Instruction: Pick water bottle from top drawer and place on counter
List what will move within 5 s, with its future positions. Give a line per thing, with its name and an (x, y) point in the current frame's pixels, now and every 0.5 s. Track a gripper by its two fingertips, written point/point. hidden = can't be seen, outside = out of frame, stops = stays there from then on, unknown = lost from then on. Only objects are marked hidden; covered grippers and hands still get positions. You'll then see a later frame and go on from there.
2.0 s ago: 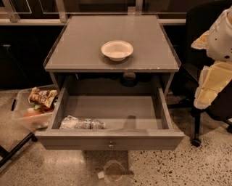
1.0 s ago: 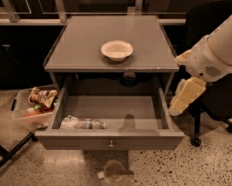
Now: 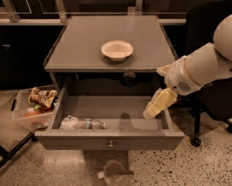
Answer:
robot gripper with yellow fingers: (147, 116)/(157, 71) (136, 113)/(147, 72) (126, 111)/(136, 74) (111, 116)/(118, 80) (95, 122)/(101, 85) (94, 122)/(101, 85) (93, 122)/(101, 85) (89, 120)/(97, 87) (87, 121)/(94, 92) (86, 122)/(92, 96) (86, 124)/(92, 98)

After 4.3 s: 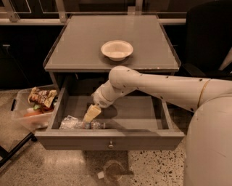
clear plastic water bottle: (82, 124) (82, 124) (82, 125) (82, 123) (82, 120) (81, 117) (81, 116) (82, 110) (80, 101) (73, 86) (65, 72)
robot gripper with yellow fingers: (86, 121)/(92, 96) (86, 123)/(92, 97) (85, 125)/(92, 99) (85, 126)/(91, 102) (84, 127)/(90, 106) (84, 126)/(89, 110) (86, 125)/(90, 110) (87, 118)/(92, 104) (86, 109)/(90, 93) (79, 96)/(83, 78) (72, 82)/(77, 64)

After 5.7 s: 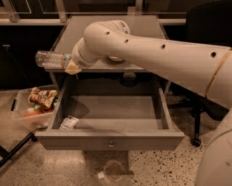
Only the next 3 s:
clear plastic water bottle: (62, 61) (65, 59) (70, 52) (76, 51) (82, 51) (84, 51) (84, 52)
robot gripper with yellow fingers: (68, 72)/(73, 56) (70, 70)/(76, 54) (76, 63)/(82, 48) (81, 62)/(86, 48) (85, 62)/(91, 48) (86, 62)/(92, 46) (86, 62)/(94, 44)

